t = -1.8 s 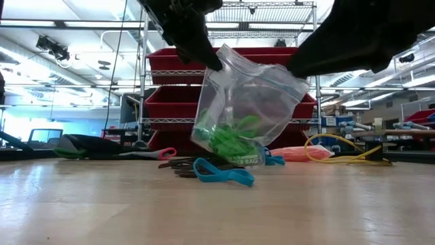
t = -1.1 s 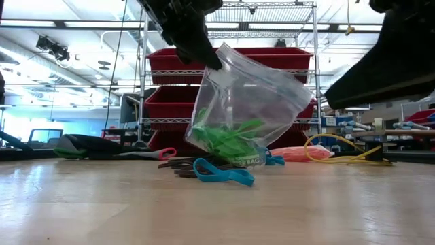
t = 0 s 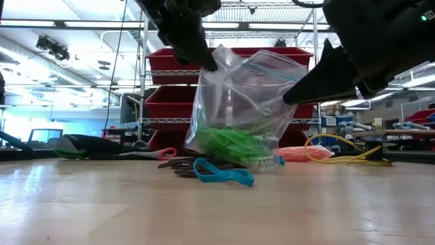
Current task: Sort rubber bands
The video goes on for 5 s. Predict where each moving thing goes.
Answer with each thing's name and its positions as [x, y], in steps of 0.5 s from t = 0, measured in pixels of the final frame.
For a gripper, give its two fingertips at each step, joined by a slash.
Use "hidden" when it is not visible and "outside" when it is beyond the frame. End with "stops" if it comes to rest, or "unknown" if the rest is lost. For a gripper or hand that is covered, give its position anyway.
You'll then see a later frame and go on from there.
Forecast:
clear zipper bag of green rubber bands: [243, 108] [241, 108] [236, 107] [245, 89] [245, 84] [247, 84] [252, 85] [252, 85] [250, 86] stops
robot's left gripper: [216, 69]/[216, 69] [196, 72]/[194, 69] [194, 57]/[187, 44] outside outside [241, 17]/[238, 5] [246, 29]/[243, 19] [246, 21]/[242, 11] [243, 22]/[243, 21] [246, 15]/[246, 15] [238, 25]/[238, 25]
robot's right gripper: [286, 100]/[287, 101] [288, 114]/[288, 114] [287, 98]/[287, 98] [272, 41]/[272, 41] [262, 29]/[262, 29] [256, 22]/[256, 22] [256, 19]/[256, 19] [255, 17]/[255, 17] [254, 21]/[254, 22] [249, 31]/[249, 40] [243, 43]/[243, 43]

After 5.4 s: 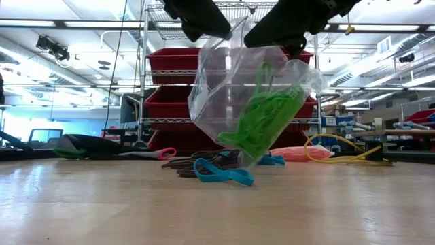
clear zipper bag of green rubber bands: [251, 91] [249, 87] [243, 82] [242, 82] [241, 84] [240, 86] [237, 89] [230, 92] [225, 95] [228, 95] [230, 89]
robot's left gripper: [231, 35]/[229, 29] [234, 31]/[230, 17] [236, 24]/[226, 3] [237, 41]/[231, 29] [234, 32]/[234, 31] [231, 35]/[231, 35] [232, 39]/[232, 39] [228, 46]/[228, 45] [223, 52]/[217, 40] [219, 36]/[211, 21] [224, 36]/[215, 18]
robot's right gripper: [246, 43]/[246, 43] [244, 36]/[244, 36] [239, 25]/[239, 25] [237, 21]/[237, 21] [238, 23]/[238, 23] [237, 22]/[237, 26] [232, 25]/[232, 30] [232, 27]/[232, 27] [238, 38]/[238, 38] [238, 33]/[238, 34] [238, 21]/[238, 21]

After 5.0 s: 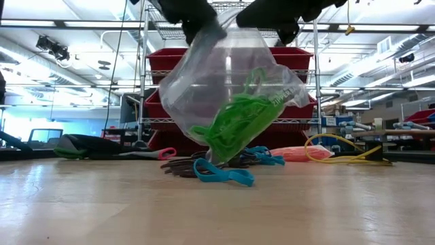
clear zipper bag of green rubber bands: [230, 89] [232, 89] [234, 90] [236, 90] [237, 96] [234, 96] [223, 103] [220, 105] [221, 105] [225, 104] [224, 103]
robot's left gripper: [224, 36]/[215, 18] [228, 41]/[219, 25] [226, 35]/[223, 30] [226, 32]/[226, 32] [227, 50]/[227, 50] [220, 41]/[220, 41] [212, 52]/[212, 52] [221, 59]/[221, 59] [225, 59]/[225, 59] [230, 51]/[230, 51] [230, 48]/[230, 48]
robot's right gripper: [238, 21]/[238, 21] [237, 18]/[237, 18] [237, 18]/[237, 18] [237, 18]/[237, 18] [236, 16]/[235, 23] [238, 23]/[238, 32] [238, 22]/[239, 30] [239, 20]/[240, 31] [240, 21]/[241, 31] [244, 30]/[244, 37] [244, 35]/[244, 35]

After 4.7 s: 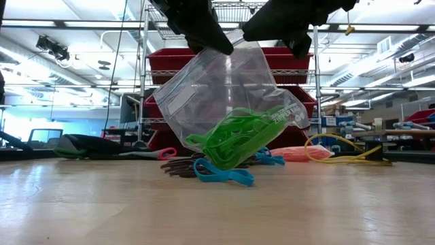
clear zipper bag of green rubber bands: [227, 103] [223, 102] [222, 102] [238, 100] [265, 105] stops
robot's left gripper: [231, 49]/[231, 49] [230, 48]/[229, 48] [222, 57]/[221, 54] [219, 64]/[214, 55] [217, 64]/[214, 58] [214, 62]/[209, 55] [211, 80]/[207, 74] [210, 77]/[208, 76] stops
robot's right gripper: [244, 33]/[244, 36] [244, 36]/[244, 36] [251, 52]/[251, 52] [248, 44]/[248, 46] [256, 57]/[257, 62] [259, 55]/[260, 60] [259, 56]/[260, 61] [278, 57]/[278, 62] [346, 24]/[343, 31] [338, 78]/[336, 81] [320, 59]/[319, 63]

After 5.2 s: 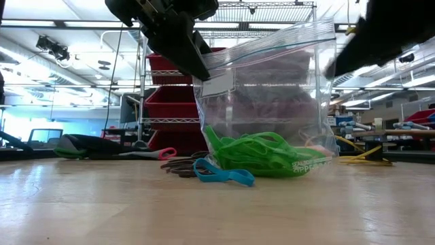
clear zipper bag of green rubber bands: [268, 103] [268, 104] [268, 105] [267, 106] [267, 106] [267, 95] [266, 71] [265, 57] stops
robot's left gripper: [207, 79]/[207, 78] [208, 78]/[208, 77] [208, 78]/[208, 77] [208, 78]/[208, 77] [209, 77]/[208, 77] [231, 57]/[231, 56] outside outside stops
robot's right gripper: [331, 74]/[329, 77] [339, 61]/[334, 72] [317, 46]/[316, 58] [311, 56]/[311, 57] [308, 58]/[308, 58] stops

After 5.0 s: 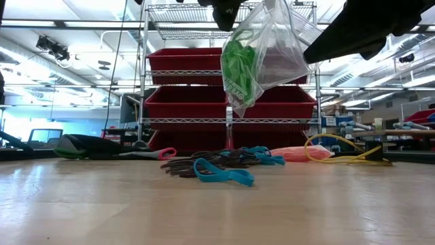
clear zipper bag of green rubber bands: [264, 56] [264, 55] [264, 55] [264, 55] [263, 50] [262, 48] [271, 72] [269, 98] [263, 105] [267, 102] [276, 97]
robot's left gripper: outside outside outside outside outside outside [264, 9]/[264, 8] [220, 72]/[220, 72] [220, 69]/[220, 68] [208, 84]/[208, 83] [212, 84]/[210, 79]
robot's right gripper: [308, 58]/[308, 58] [308, 61]/[308, 61] [308, 61]/[308, 61] [307, 60]/[307, 60] [307, 60]/[307, 60] [305, 58]/[305, 58] [306, 59]/[306, 59] [295, 67]/[295, 67] [277, 59]/[277, 59] [282, 65]/[282, 65] [295, 36]/[295, 36]

